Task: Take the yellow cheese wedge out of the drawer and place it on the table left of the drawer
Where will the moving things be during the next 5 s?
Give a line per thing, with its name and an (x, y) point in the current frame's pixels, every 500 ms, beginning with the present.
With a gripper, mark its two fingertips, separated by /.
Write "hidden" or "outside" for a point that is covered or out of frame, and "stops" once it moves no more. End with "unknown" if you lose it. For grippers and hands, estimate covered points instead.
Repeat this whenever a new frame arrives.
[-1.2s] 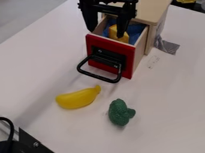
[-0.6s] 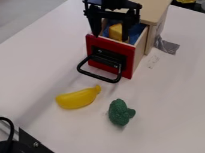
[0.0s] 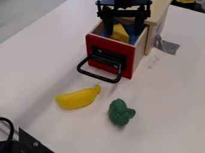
yellow cheese wedge: (119, 34) (119, 34) (119, 35) (116, 32) (113, 24) (105, 11) (87, 6) (78, 12) (72, 20) (68, 27) (66, 36)
black robot gripper: (110, 35)/(137, 36) (110, 36)/(136, 34) (108, 40)/(132, 37) (108, 40)/(126, 38) (107, 31)/(120, 29) (98, 16)/(112, 13) (81, 12)/(94, 9) (73, 18)/(84, 15) (68, 26)/(78, 24) (64, 32)/(74, 31) (61, 40)/(71, 39)

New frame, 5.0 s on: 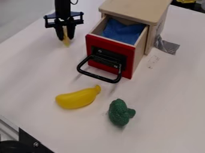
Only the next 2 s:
black robot gripper: (61, 40)/(71, 39) (59, 42)/(72, 41) (57, 32)/(77, 29) (61, 27)/(84, 23) (70, 25)/(95, 23)

